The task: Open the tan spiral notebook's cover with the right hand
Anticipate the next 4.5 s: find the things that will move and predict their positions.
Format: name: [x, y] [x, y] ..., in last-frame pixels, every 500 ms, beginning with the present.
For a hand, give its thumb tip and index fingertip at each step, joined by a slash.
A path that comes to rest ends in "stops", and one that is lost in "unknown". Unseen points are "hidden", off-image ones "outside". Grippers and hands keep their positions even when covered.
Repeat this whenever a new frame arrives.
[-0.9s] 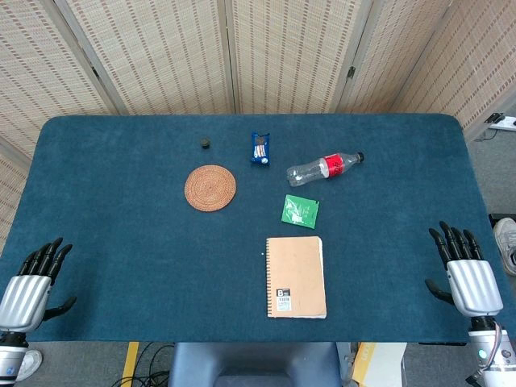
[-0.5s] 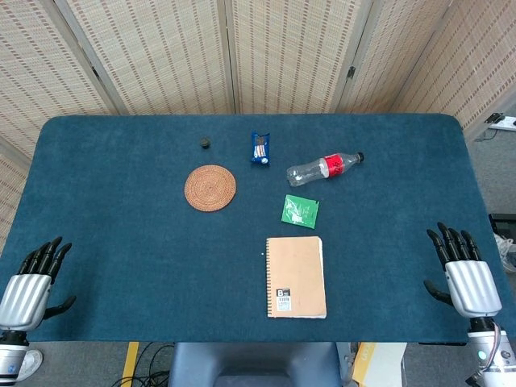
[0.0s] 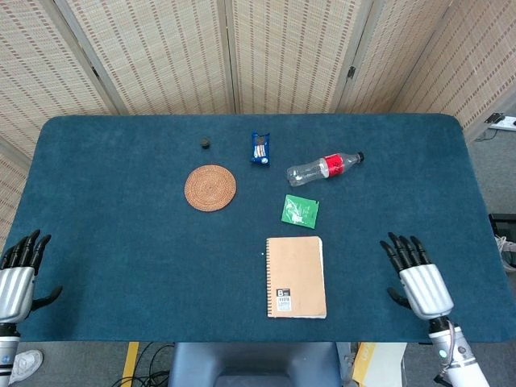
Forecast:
tan spiral notebook: [296, 277] [296, 277] [296, 277] [296, 277] [295, 277] [291, 276] [279, 271] [257, 268] [234, 267] [223, 266]
left robot hand: [62, 287]/[50, 235] [55, 285]/[40, 235] [48, 285]/[30, 233] [47, 286]/[27, 235] [47, 286]/[26, 235] [46, 286]/[24, 234] [38, 285]/[13, 233] outside outside outside
right robot hand: [388, 289]/[381, 242] [354, 288]/[343, 248] [340, 285]/[328, 246] [330, 282]/[319, 243] [327, 282]/[315, 243] [321, 280]/[310, 241] [306, 274]/[293, 235] [268, 271]/[246, 232] [223, 264]/[195, 229] [210, 256]/[183, 222]

